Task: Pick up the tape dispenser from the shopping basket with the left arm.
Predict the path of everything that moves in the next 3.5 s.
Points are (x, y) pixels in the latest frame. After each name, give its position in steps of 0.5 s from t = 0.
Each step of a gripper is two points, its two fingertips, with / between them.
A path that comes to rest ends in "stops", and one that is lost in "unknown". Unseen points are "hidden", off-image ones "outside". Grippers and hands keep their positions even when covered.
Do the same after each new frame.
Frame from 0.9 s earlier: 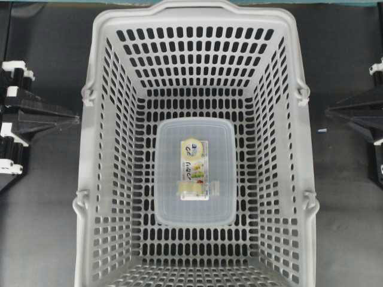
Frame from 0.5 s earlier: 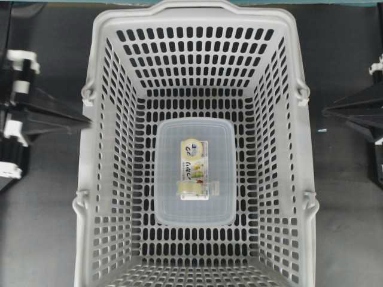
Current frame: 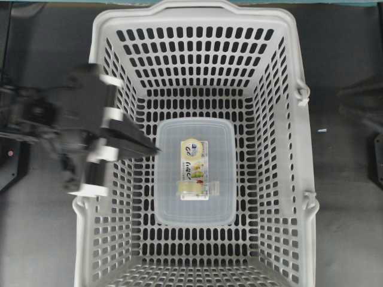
clear tape dispenser with yellowish roll: (197, 189) (197, 189) (197, 189) (199, 185) (197, 170) (197, 167) stops
left gripper: (160, 149)/(159, 153) (189, 161)/(188, 185) (191, 168)/(190, 200) (193, 175)/(193, 192) (189, 160)/(189, 178) (188, 157)/(188, 175) stops
right gripper: (337, 93)/(339, 110) (339, 83)/(343, 124) (341, 84)/(345, 125) (343, 83)/(346, 125) (345, 83)/(348, 124) stops

